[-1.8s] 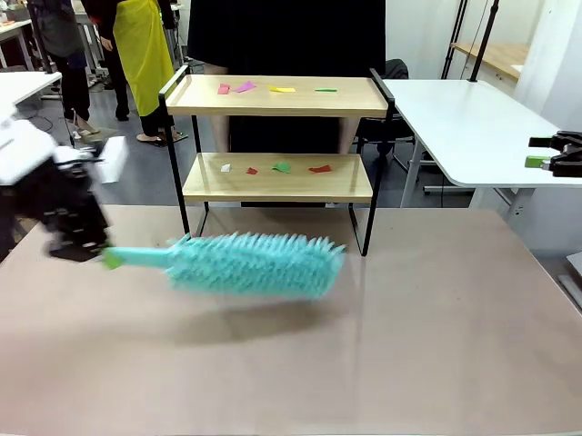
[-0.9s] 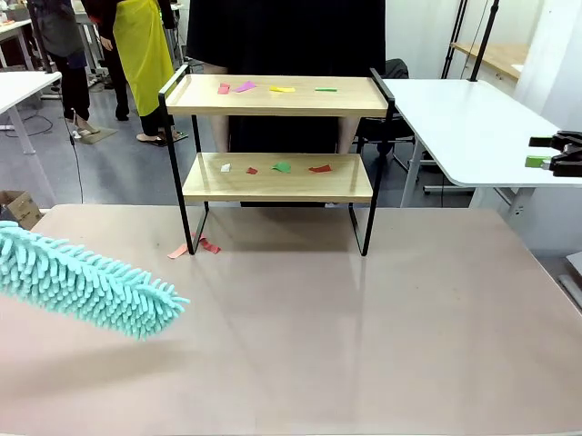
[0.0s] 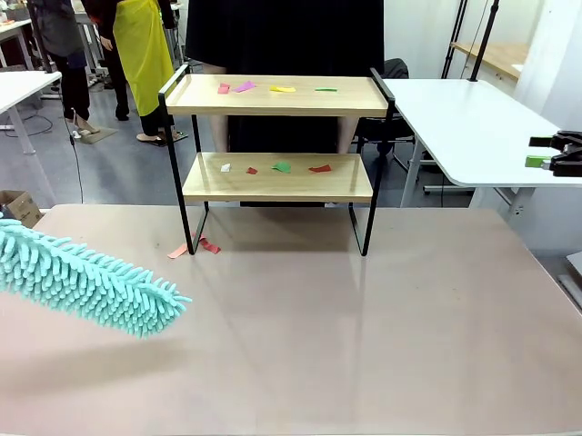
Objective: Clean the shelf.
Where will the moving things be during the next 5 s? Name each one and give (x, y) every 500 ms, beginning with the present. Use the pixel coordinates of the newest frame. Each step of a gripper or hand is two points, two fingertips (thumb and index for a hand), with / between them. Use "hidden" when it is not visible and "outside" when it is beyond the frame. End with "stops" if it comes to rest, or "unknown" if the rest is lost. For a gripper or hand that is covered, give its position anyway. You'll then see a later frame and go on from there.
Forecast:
turquoise microfiber duster: (59, 271) (59, 271) (59, 271) (59, 271) (63, 269) (100, 249) (206, 195) (269, 171) (280, 173) (291, 168) (302, 163)
human hand: outside (305, 152)/(311, 161) (291, 154)/(292, 159) (289, 154)/(291, 159) (290, 154)/(291, 159) (295, 153)/(298, 158) (311, 148)/(321, 155) outside outside outside outside
robot's left gripper: outside outside outside outside outside outside (70, 209)/(73, 205) (170, 215)/(168, 212) (179, 215)/(177, 212) (199, 221)/(196, 218) (237, 208)/(232, 207)

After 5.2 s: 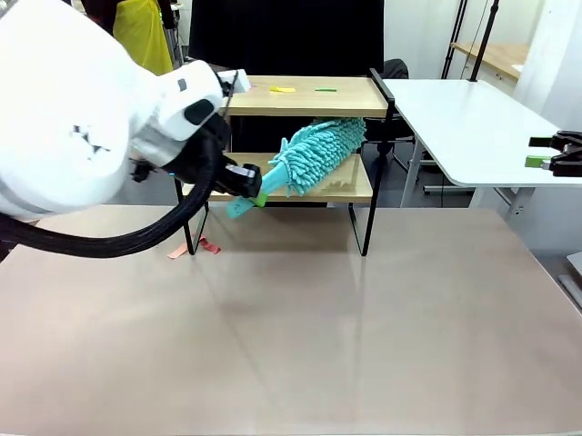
turquoise microfiber duster: (306, 161) (321, 150) (328, 148) (324, 148) (329, 149) (333, 156) (331, 160) (310, 157) (268, 151) (225, 147) (200, 147)
small red paper scrap: hidden hidden hidden (252, 171) hidden hidden hidden hidden hidden hidden (149, 224)
crumpled green paper scrap: hidden hidden hidden hidden (282, 167) hidden hidden hidden hidden hidden (225, 231)
robot's left gripper: (256, 208)/(251, 207) (289, 195)/(283, 195) (300, 194)/(294, 194) (311, 194)/(305, 195) (335, 196)/(329, 198) (337, 210)/(330, 212) (340, 215)/(334, 217) (319, 209)/(313, 211) (257, 207)/(250, 207) (202, 203)/(195, 202) (173, 202)/(166, 200)

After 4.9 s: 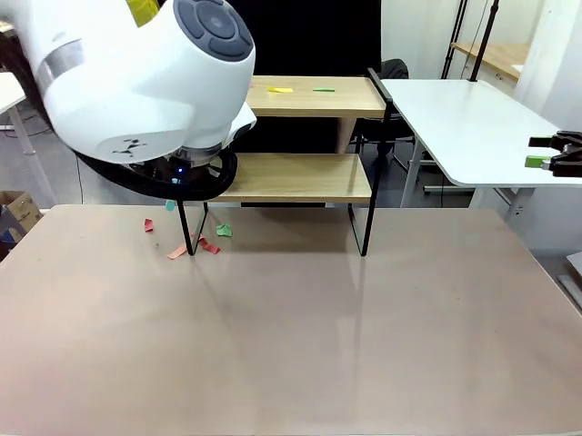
turquoise microfiber duster: (200, 148) (202, 144) (199, 150) (197, 156) (200, 160) (193, 155) (197, 153) (213, 163) (230, 188) (164, 217) (77, 247)
robot's left gripper: (174, 204)/(167, 202) (175, 201)/(167, 200) (178, 203)/(171, 201) (174, 211)/(167, 210) (186, 233)/(179, 231) (165, 223)/(158, 222) (171, 209)/(163, 207) (192, 207)/(186, 204) (155, 222)/(151, 219) (84, 237)/(82, 232) outside

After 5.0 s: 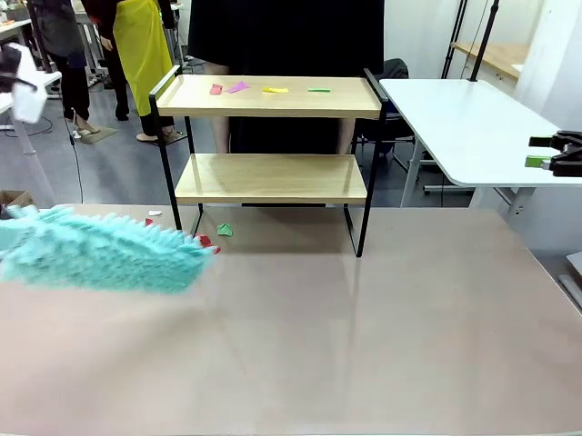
turquoise microfiber duster: (77, 247) (23, 267) (20, 265) (21, 266) (21, 266) (21, 266) (21, 266) (21, 266) (36, 250) (146, 213) (244, 119)
human hand: outside outside outside outside outside (261, 70)/(256, 75) (261, 72)/(256, 77) (261, 74)/(256, 78) (261, 74)/(256, 78) (260, 50)/(261, 57) (283, 16)/(290, 20)
robot's left gripper: outside outside outside outside outside outside outside outside outside outside (88, 41)/(82, 50)

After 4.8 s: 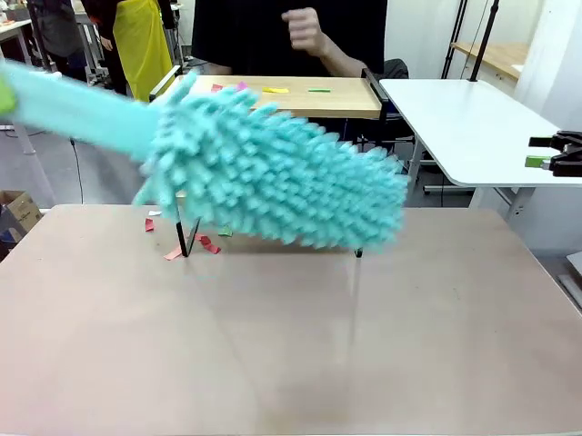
turquoise microfiber duster: (223, 159) (277, 58) (306, 24) (336, 12) (363, 17) (383, 42) (389, 60) (377, 87) (375, 94) (364, 90) (351, 85)
robot's left gripper: outside outside/(190, 4) (287, 26)/(273, 30) (301, 18)/(286, 22) (394, 8)/(382, 15) (395, 78)/(384, 83) (400, 104)/(390, 107) (381, 131)/(372, 134) (382, 143)/(373, 145) (362, 125)/(354, 127) (348, 121)/(339, 122)

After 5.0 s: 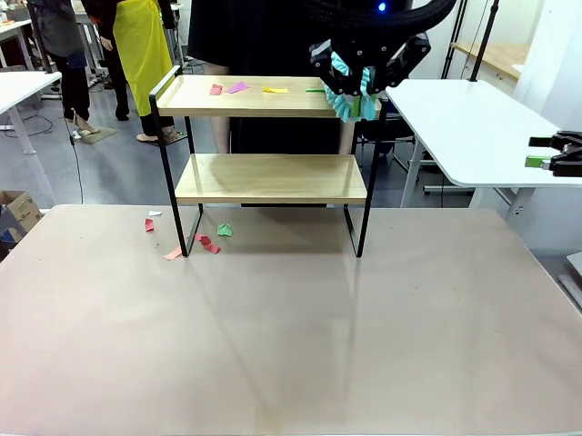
turquoise microfiber duster: (351, 85) (301, 83) (241, 81) (173, 64) (170, 38) (207, 55) (220, 89) (205, 89) (156, 52) (103, 9) (97, 3)
coral pink paper scrap: (216, 90) (216, 90) (193, 90) (173, 89) (169, 89) (169, 89) hidden hidden hidden (206, 163) (202, 159)
magenta paper scrap: (237, 88) (237, 88) (207, 87) (179, 86) (174, 86) (174, 86) hidden hidden hidden (189, 171) (189, 171)
yellow paper scrap: (276, 90) (261, 93) hidden (181, 93) (181, 93) (182, 93) hidden hidden hidden (224, 180) (236, 188)
thin green paper strip: (316, 91) (272, 90) hidden (182, 89) (182, 89) (182, 89) hidden hidden hidden (216, 177) (223, 177)
robot's left gripper: (348, 121)/(339, 122) (301, 117)/(292, 117) (239, 120)/(230, 119) (161, 115)/(151, 113) (108, 44)/(96, 41) (208, 97)/(199, 98) (211, 139)/(202, 140) (203, 139)/(194, 139) (146, 121)/(138, 120) (96, 55)/(85, 51) (97, 41)/(86, 38)

